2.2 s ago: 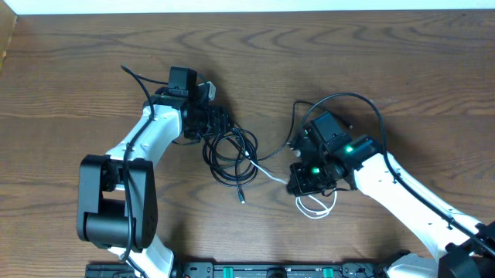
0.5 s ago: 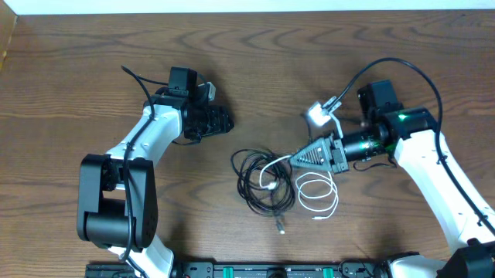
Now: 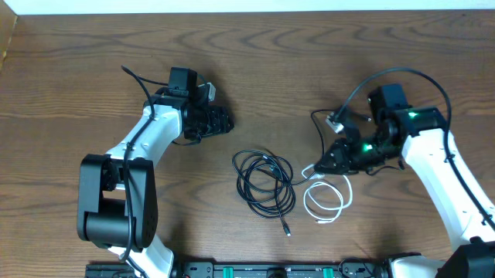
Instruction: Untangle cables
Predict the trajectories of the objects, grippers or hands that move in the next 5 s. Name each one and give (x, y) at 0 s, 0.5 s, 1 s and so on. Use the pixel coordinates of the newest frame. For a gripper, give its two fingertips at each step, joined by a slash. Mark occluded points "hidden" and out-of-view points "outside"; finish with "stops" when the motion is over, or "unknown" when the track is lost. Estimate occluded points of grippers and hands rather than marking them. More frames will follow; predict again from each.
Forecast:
white coiled cable: (326, 196) (329, 206) (328, 205) (323, 205) (321, 203) stops
robot's right gripper: (317, 169)/(317, 169) (335, 181)/(357, 183) (344, 186)/(370, 189) (334, 201)/(340, 201) (311, 178)/(333, 175) (302, 185)/(323, 175) (308, 181)/(316, 175) (312, 173)/(312, 173) (301, 191)/(311, 180) (309, 190)/(311, 188) (308, 188)/(308, 188)

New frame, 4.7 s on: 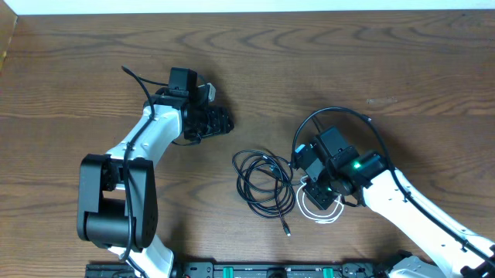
white coiled cable: (319, 201) (318, 201) (316, 201) (310, 192) (310, 193) (310, 195) (310, 196) (311, 198) (311, 199) (311, 197) (341, 180)
robot's right gripper: (309, 190)/(309, 190) (305, 186)/(305, 186) (302, 183)/(302, 183) (301, 164)/(301, 164) (293, 155)/(293, 155) (296, 169)/(296, 169) (313, 186)/(313, 186) (317, 196)/(327, 186) (311, 205)/(327, 196) (322, 201)/(337, 194) (354, 178)/(363, 176)

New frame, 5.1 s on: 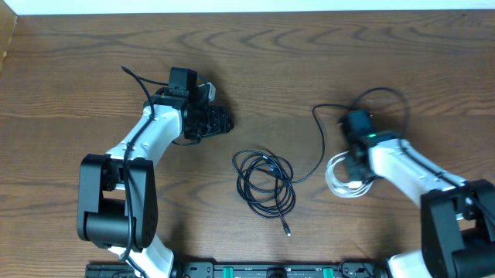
white coiled cable: (348, 175) (413, 149) (449, 146) (465, 139) stops
robot's right gripper: (366, 171)/(376, 169) (440, 155)/(451, 161) (472, 147)/(491, 164) (484, 121)/outside (466, 127)/outside (472, 126)/(470, 165) (456, 137)/(465, 174) (382, 140)/(407, 167) (377, 142)/(403, 167) stops

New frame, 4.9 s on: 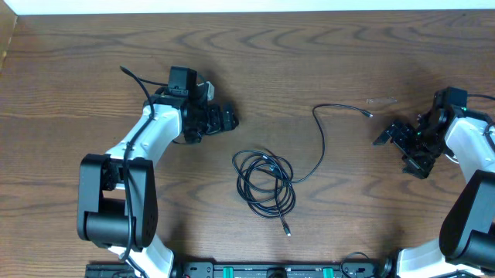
black coiled cable: (274, 177) (274, 177) (274, 177) (274, 177) (274, 177) (274, 177) (274, 177) (274, 177) (274, 176) (262, 167) (251, 160)
robot's left gripper: (208, 131)/(237, 123) (195, 138)/(228, 130) (226, 152)/(244, 150) (234, 171)/(252, 169) (243, 170)/(261, 167) (242, 170)/(260, 167) (250, 169)/(251, 168) (250, 168)/(251, 168) (250, 168)/(251, 168) (231, 147)/(233, 147) (198, 136)/(199, 135)
robot's right gripper: (377, 141)/(403, 167) (377, 141)/(403, 167) (377, 141)/(403, 167) (377, 141)/(403, 167) (377, 141)/(403, 167) (377, 141)/(403, 167) (377, 141)/(403, 167) (377, 141)/(403, 167) (378, 125)/(403, 150) (351, 129)/(375, 149) (283, 151)/(308, 154)

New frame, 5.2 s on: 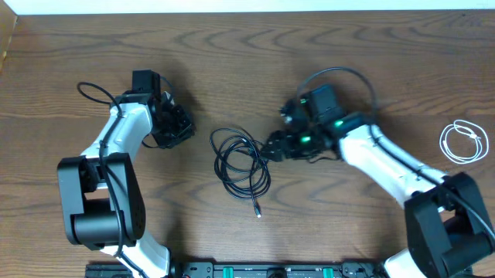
black coiled cable: (250, 160) (246, 160) (244, 161) (244, 161) (246, 159) (249, 143) (255, 133) (266, 130) (276, 127) (282, 126) (282, 125)
robot's left gripper: (191, 133)/(192, 133) (191, 132)/(192, 131) (188, 131)/(189, 130) (187, 131)/(188, 130) (187, 131)/(188, 130) (188, 131)/(189, 130) (216, 120)/(218, 118) (223, 119)/(226, 118) (230, 122)/(234, 121) stops
robot's right gripper: (260, 153)/(279, 152) (234, 153)/(260, 150) (247, 153)/(268, 151) (216, 165)/(234, 159) (220, 168)/(220, 168) (234, 133)/(234, 133) (250, 126)/(250, 126) (271, 111)/(271, 111) (288, 122)/(302, 127) (294, 119)/(316, 127) (291, 125)/(316, 132)

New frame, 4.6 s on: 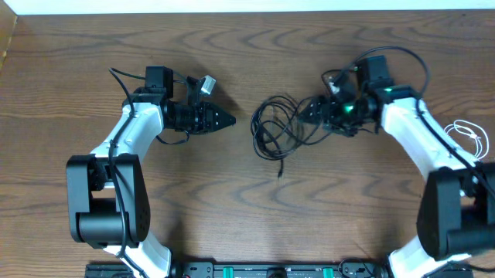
robot's right gripper: (299, 117)/(322, 126) (288, 127)/(313, 132) (288, 121)/(312, 122) (294, 121)/(315, 121) (297, 126)/(313, 127) (304, 128)/(313, 129) (302, 124)/(314, 125) (292, 117)/(320, 121) (290, 107)/(323, 112) (287, 109)/(320, 111) (292, 97)/(327, 102)

